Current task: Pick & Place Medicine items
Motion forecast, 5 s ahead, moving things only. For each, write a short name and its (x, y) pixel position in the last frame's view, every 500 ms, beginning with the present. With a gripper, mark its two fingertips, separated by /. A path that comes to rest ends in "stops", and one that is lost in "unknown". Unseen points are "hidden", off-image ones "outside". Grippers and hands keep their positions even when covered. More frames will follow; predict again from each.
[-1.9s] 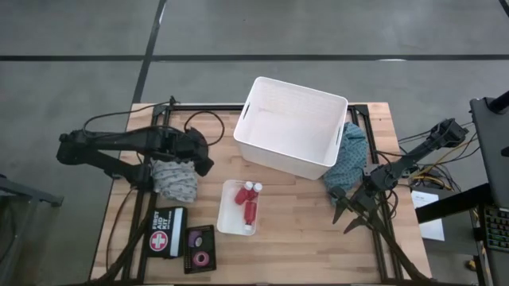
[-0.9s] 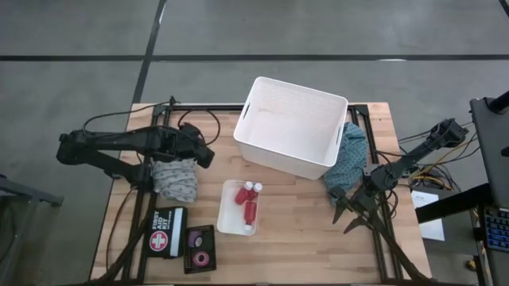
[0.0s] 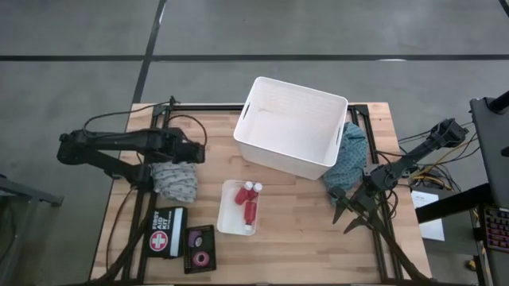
robot's left gripper: (175, 152)/(196, 153) (165, 172)/(187, 167) (169, 168)/(190, 165) (175, 167)/(196, 164) (172, 170)/(192, 168) (176, 166)/(196, 165) (184, 167)/(205, 165) (183, 169)/(203, 168) (179, 172)/(197, 173) (173, 174)/(192, 175) (165, 175)/(183, 175)

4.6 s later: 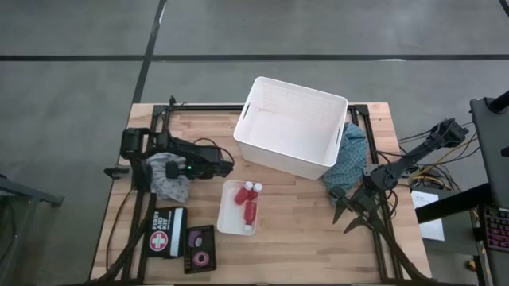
grey patterned cloth: (169, 176) (166, 176) (165, 176) (165, 176) (165, 176) (165, 176) (165, 176) (165, 176) (169, 172) (176, 165) (183, 156)
robot's left gripper: (172, 174)/(191, 175) (164, 175)/(182, 175) (163, 174)/(179, 174) (162, 174)/(176, 173) (162, 174)/(177, 174) (162, 173)/(177, 174) (164, 173)/(175, 174) (166, 174)/(172, 174) (166, 173)/(172, 173) (174, 163)/(179, 163) (186, 151)/(192, 152)

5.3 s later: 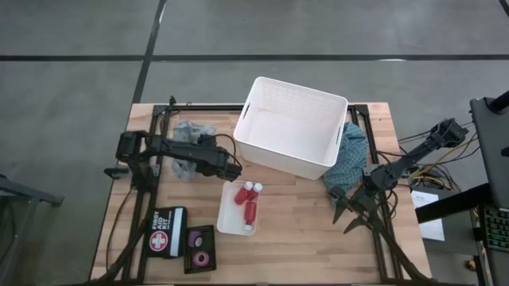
grey patterned cloth: (189, 148) (194, 126) (192, 102) (229, 96) (267, 98) (286, 109) (281, 115) (273, 121) (272, 128) (274, 133) (275, 136)
robot's left gripper: (193, 144)/(199, 145) (196, 128)/(203, 129) (196, 109)/(204, 111) (216, 100)/(224, 105) (267, 104)/(269, 112) (287, 110)/(290, 117) (286, 117)/(289, 123) (276, 119)/(279, 125) (273, 123)/(276, 129) (273, 119)/(279, 132) (275, 118)/(281, 134)

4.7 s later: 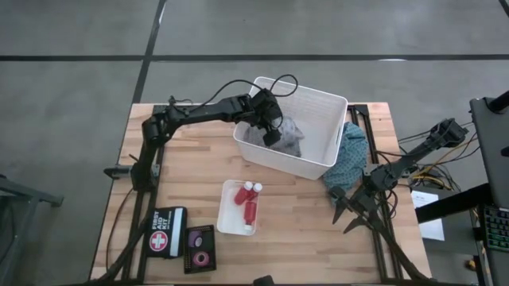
red bottle with white cap: (243, 193) (243, 193) (243, 193) (241, 195) (238, 200) stops
robot's left gripper: (274, 117)/(280, 134) (276, 117)/(283, 133) (274, 98)/(282, 117) (253, 102)/(260, 124) (215, 119)/(221, 138) (199, 125)/(204, 144) (202, 129)/(207, 147) (207, 140)/(211, 155) (209, 147)/(213, 160) (203, 151)/(205, 162) (201, 154)/(202, 164)

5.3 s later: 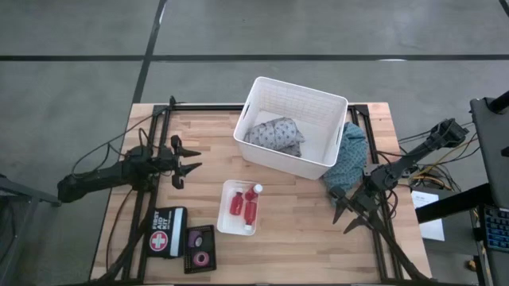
robot's right gripper: (344, 234)/(334, 225) (344, 234)/(334, 225) (344, 234)/(334, 225) (339, 230)/(330, 221) (343, 233)/(330, 220) (346, 235)/(327, 216) (342, 233)/(325, 213) (347, 234)/(327, 213) (339, 211)/(334, 192) (341, 177)/(349, 166) (340, 177)/(349, 165)

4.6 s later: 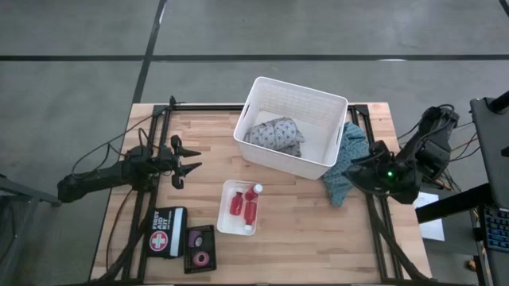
robot's right gripper: (341, 175)/(350, 164) (340, 177)/(349, 165) (341, 182)/(350, 167) (341, 184)/(354, 169) (342, 179)/(352, 160) (355, 159)/(359, 142) (356, 161)/(359, 140) (351, 159)/(357, 139) (348, 152)/(355, 139) (336, 159)/(348, 157) (329, 160)/(342, 159)

